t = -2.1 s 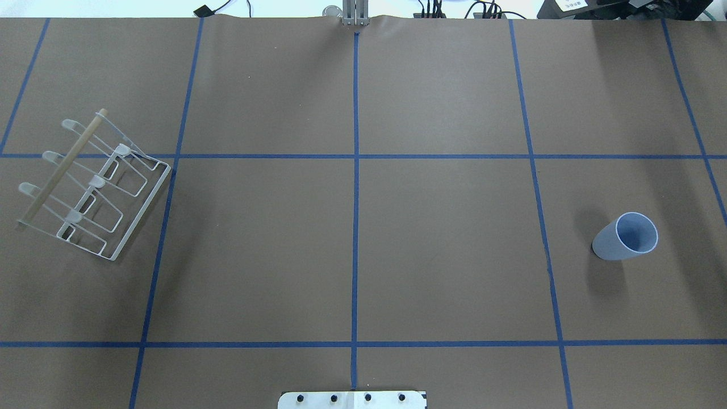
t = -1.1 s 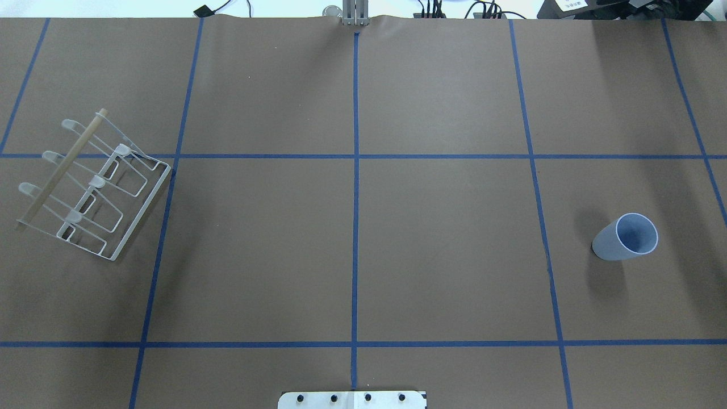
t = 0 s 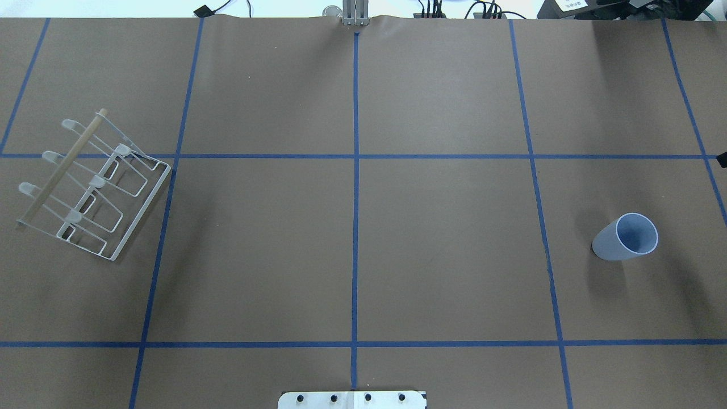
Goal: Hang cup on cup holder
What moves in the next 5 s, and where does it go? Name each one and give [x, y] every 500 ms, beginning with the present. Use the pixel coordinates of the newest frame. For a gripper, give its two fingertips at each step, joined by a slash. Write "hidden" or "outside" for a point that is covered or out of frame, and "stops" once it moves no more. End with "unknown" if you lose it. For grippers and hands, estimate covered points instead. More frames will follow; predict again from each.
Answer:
light blue cup: [625, 236] [625, 236] [625, 236] [625, 236] [625, 236] [615, 219] [604, 200] [587, 176] [533, 127] [491, 93] [460, 93]
robot's left gripper: outside outside outside outside outside outside outside outside outside [62, 70]/[93, 55] [157, 79]/[172, 41]
robot's right gripper: [719, 163]/outside [683, 196]/[717, 181] [662, 215]/[694, 199] [643, 226]/[676, 209] [632, 229]/[664, 212] [633, 229]/[651, 219] [635, 215]/[636, 214] [609, 166]/[611, 165] [561, 126]/[562, 126] [524, 103]/[525, 104] [496, 107]/[496, 109]

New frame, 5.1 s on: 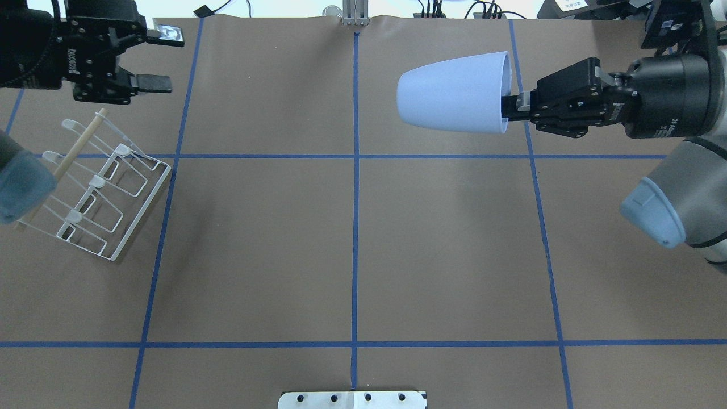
light blue cup: [456, 93] [415, 133] [389, 161] [377, 169] [373, 172] [373, 172] [371, 174] [371, 177] [374, 188] [366, 184] [298, 99]
robot's left gripper: [169, 82]/[181, 41] [254, 127]/[248, 73] [321, 160]/[309, 101] [329, 168]/[318, 108] [341, 193]/[333, 137] [344, 202]/[336, 145] [344, 202]/[336, 145] [349, 194]/[344, 151] [351, 205]/[347, 164] [343, 202]/[340, 162] [276, 115]/[279, 73]
robot's right gripper: [492, 110]/[492, 111] [451, 148]/[451, 149] [428, 177]/[428, 178] [414, 185]/[414, 186] [412, 184]/[412, 185] [411, 184]/[411, 185] [410, 186]/[410, 188] [410, 188]/[410, 189] [414, 182]/[414, 200] [438, 163]/[436, 189] [506, 111]/[508, 136]

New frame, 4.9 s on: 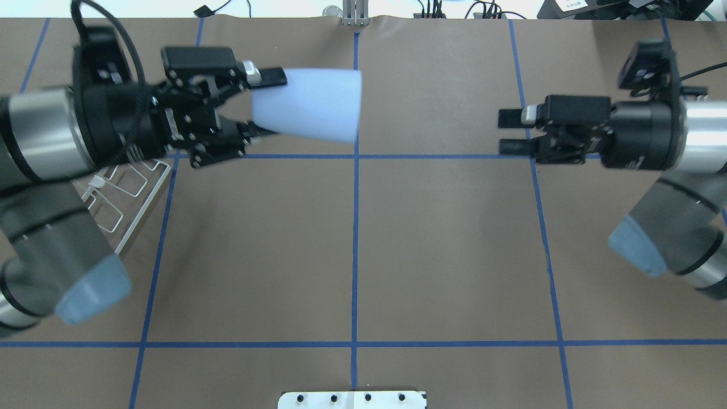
light blue cup: [308, 105] [231, 67] [147, 52] [99, 79] [97, 98] [109, 114] [110, 123] [113, 135] [123, 155] [131, 164] [136, 163]
robot's left gripper: [287, 127]/[288, 84] [202, 73]/[217, 40] [115, 49]/[140, 28] [55, 64]/[93, 59] [59, 78]/[101, 82] [77, 91]/[117, 96] [83, 103]/[122, 109] [80, 112]/[119, 119] [86, 125]/[124, 132] [73, 134]/[124, 144] [69, 127]/[120, 137]
robot's right gripper: [494, 121]/[495, 147] [585, 61]/[600, 72] [672, 85]/[707, 79] [724, 129]/outside outside outside outside outside outside outside outside

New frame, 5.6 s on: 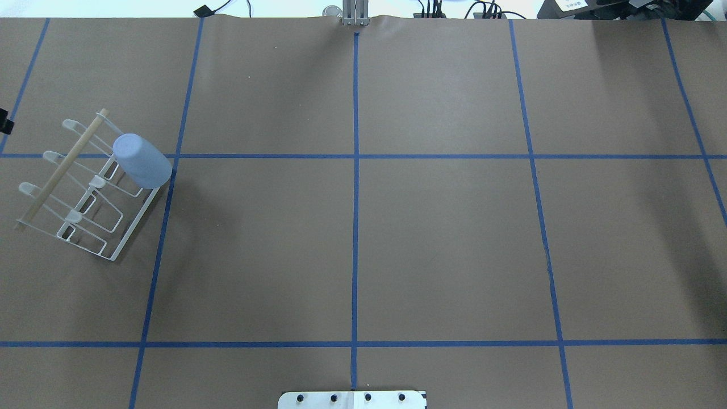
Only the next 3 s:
robot's left gripper: outside/[11, 127] outside outside outside stops

